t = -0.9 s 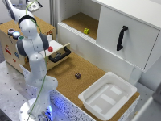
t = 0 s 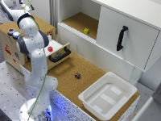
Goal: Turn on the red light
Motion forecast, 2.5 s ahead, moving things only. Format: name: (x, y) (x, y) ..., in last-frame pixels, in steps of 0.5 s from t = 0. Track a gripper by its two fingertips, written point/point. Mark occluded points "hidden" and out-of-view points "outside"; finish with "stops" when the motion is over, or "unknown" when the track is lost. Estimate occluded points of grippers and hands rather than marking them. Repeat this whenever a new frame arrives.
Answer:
gripper: (20, 17)/(11, 20) (19, 18)/(9, 20) (13, 19)/(7, 21) (9, 22)/(8, 22) (9, 24)/(9, 24) (10, 26)/(10, 26)

